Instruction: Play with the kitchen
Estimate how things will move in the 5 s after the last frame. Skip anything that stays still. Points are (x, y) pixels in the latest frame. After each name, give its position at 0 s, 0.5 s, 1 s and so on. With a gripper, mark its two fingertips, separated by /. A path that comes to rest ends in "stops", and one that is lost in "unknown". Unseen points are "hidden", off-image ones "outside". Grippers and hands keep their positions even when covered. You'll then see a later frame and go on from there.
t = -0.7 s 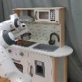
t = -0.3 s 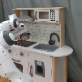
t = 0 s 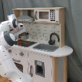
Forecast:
small silver pot: (24, 36) (22, 36) (20, 38) (20, 39) (20, 39) (20, 40) stops
robot gripper: (20, 37)/(19, 38) (18, 37)/(17, 38) (17, 39)/(16, 39) (16, 40)/(15, 41) (16, 40)/(15, 40) (18, 38)/(13, 41) (17, 36)/(12, 39) (14, 34)/(9, 38) (10, 33)/(6, 37) (7, 33)/(3, 37) (4, 33)/(1, 37)

